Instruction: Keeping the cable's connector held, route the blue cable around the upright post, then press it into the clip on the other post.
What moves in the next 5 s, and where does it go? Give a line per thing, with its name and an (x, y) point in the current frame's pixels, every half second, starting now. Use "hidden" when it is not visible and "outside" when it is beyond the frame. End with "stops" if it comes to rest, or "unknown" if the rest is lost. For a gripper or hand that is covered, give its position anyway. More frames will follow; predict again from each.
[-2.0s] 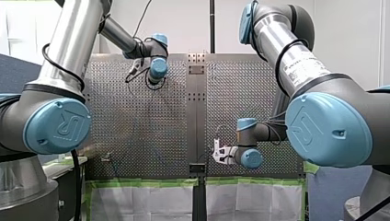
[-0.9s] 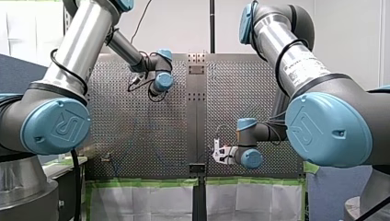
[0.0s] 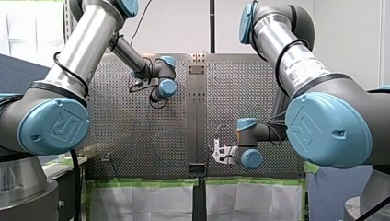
robot's left gripper: (156, 97) (155, 108) (152, 116) (151, 124) (150, 131) (152, 146) (156, 154) (159, 159) (164, 172) (172, 173) (178, 174)

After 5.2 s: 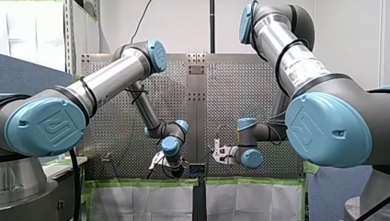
robot's left gripper: (181, 174) (186, 174) (190, 172) (193, 170) (197, 168) (199, 163) (196, 169) (190, 174) (192, 168) (194, 163) (201, 161)

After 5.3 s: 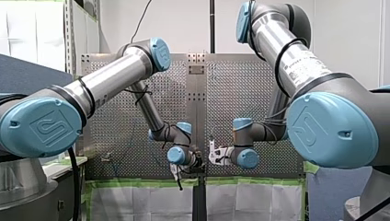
thin blue cable: (154, 146) (154, 146) (154, 146) (154, 146) (155, 145) (157, 145) (158, 144) (160, 144) (161, 143) stops
robot's right gripper: (224, 152) (224, 152) (224, 152) (224, 152) (229, 156) (231, 157) (234, 153) (240, 157) (242, 153) (244, 153) (246, 151)

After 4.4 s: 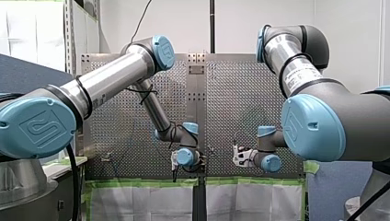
robot's left gripper: (201, 158) (201, 155) (200, 152) (199, 151) (197, 149) (197, 148) (197, 144) (198, 145) (198, 149) (205, 144) (204, 149)
robot's right gripper: (244, 153) (245, 152) (247, 148) (249, 146) (251, 144) stops

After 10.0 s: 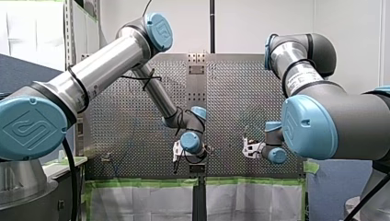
robot's left gripper: (205, 153) (202, 144) (198, 134) (192, 129) (185, 125) (176, 122) (177, 113) stops

